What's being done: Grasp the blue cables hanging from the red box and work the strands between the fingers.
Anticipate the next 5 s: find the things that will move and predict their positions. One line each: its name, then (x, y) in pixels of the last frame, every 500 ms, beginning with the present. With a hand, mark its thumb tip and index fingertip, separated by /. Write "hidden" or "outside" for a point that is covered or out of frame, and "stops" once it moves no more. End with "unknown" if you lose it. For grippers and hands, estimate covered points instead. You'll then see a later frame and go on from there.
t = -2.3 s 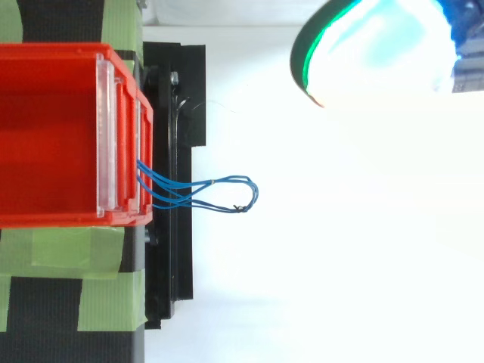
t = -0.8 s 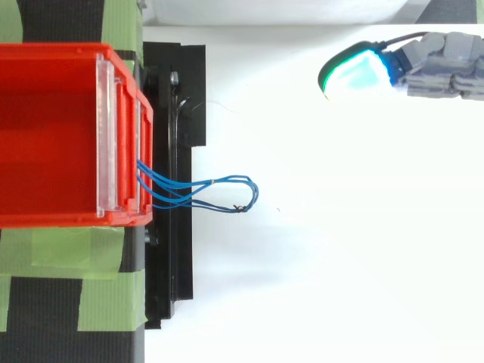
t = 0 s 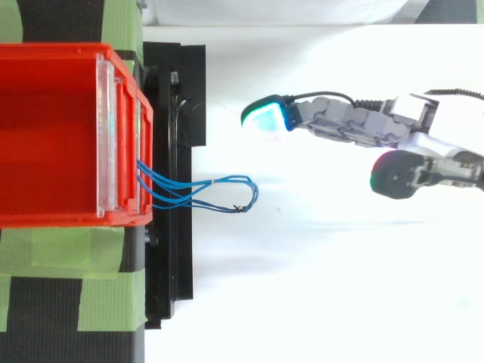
robot hand with glowing fingertips: (358, 176)/(247, 133) (316, 192)/(217, 139) (279, 213)/(189, 149) (258, 251)/(165, 179) (237, 259)/(152, 197) (236, 261)/(157, 203) (244, 250)/(162, 201) (257, 232)/(166, 195) (270, 214)/(171, 189) (282, 199)/(179, 176) (291, 193)/(178, 166)

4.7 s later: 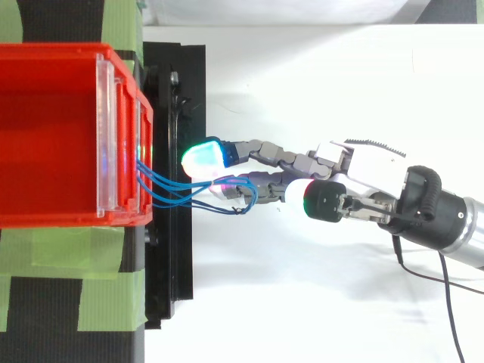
blue cable bundle: (198, 191) (198, 191) (198, 191) (198, 191) (198, 191) (197, 197) (198, 211) (204, 221) (214, 221) (221, 213) (224, 208)
robot hand with glowing fingertips: (287, 194)/(184, 169) (294, 193)/(174, 164) (301, 192)/(164, 159) (307, 191)/(159, 153) (313, 193)/(164, 154) (311, 203)/(169, 162) (308, 220)/(168, 176) (303, 234)/(168, 189) (300, 244)/(168, 193) (296, 249)/(168, 195) (284, 254)/(167, 200)

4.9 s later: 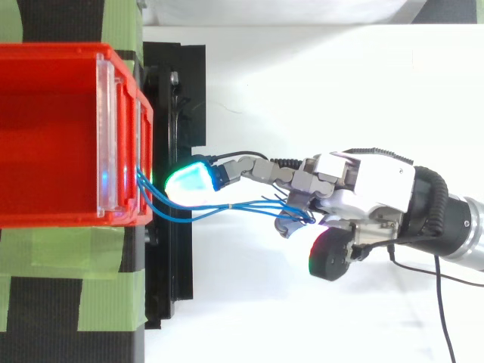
blue cable bundle: (225, 207) (219, 210) (222, 206) (228, 202) (241, 200) (245, 204) stops
robot hand with glowing fingertips: (292, 253)/(168, 197) (252, 262)/(163, 213) (268, 253)/(178, 211) (285, 236)/(191, 201) (306, 233)/(211, 196) (307, 246)/(218, 211) (306, 250)/(219, 216) stops

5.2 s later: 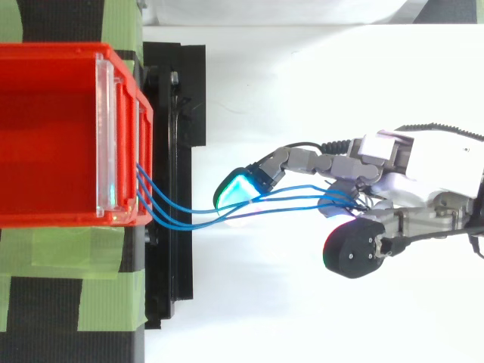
blue cable bundle: (245, 205) (245, 205) (239, 209) (233, 209) (238, 196) (244, 183) (248, 171) (249, 161) (251, 151) (255, 125) (258, 112)
robot hand with glowing fingertips: (306, 250)/(221, 217) (306, 251)/(222, 218) (286, 254)/(210, 220) (255, 249)/(197, 219) (253, 233)/(216, 216) (251, 216)/(234, 212) (249, 199)/(245, 204) (246, 182)/(247, 190) (244, 165)/(248, 175) (258, 117)/(247, 117) (258, 87)/(252, 96)

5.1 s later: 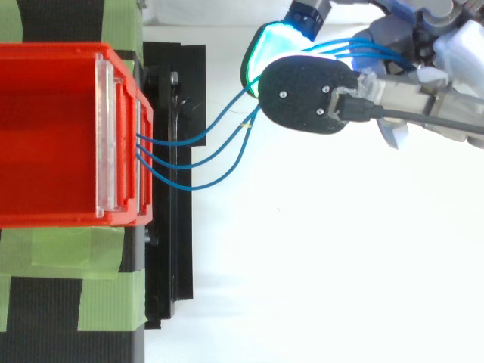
blue cable bundle: (259, 110) (259, 134) (265, 146) (268, 151) (269, 155) (271, 157) (273, 150) (273, 148) (273, 150) (275, 163) (278, 171)
robot hand with glowing fingertips: (257, 82)/(253, 94) (248, 119)/(247, 123) (256, 134)/(255, 139) (257, 139)/(252, 143) (258, 143)/(247, 147) (259, 142)/(246, 147) (262, 131)/(246, 135) (263, 128)/(244, 127) (264, 132)/(248, 125) (268, 165)/(259, 146) (280, 182)/(269, 162)

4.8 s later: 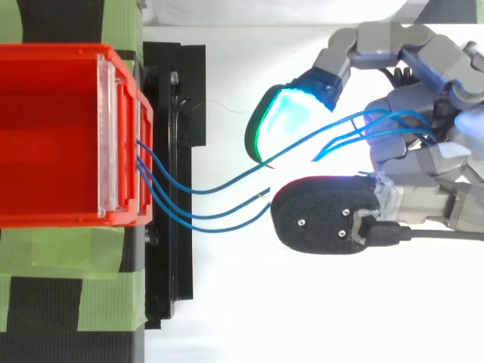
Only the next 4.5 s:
blue cable bundle: (277, 172) (279, 169) (281, 181) (278, 185) (274, 192) (264, 210) (263, 225) (269, 229) (279, 213) (280, 212)
robot hand with glowing fingertips: (271, 189)/(266, 163) (293, 172)/(274, 160) (284, 166)/(281, 177) (274, 174)/(278, 177) (261, 183)/(269, 180) (240, 211)/(250, 204) (239, 237)/(249, 227) (250, 244)/(263, 232) (264, 212)/(280, 206) (264, 211)/(283, 204)

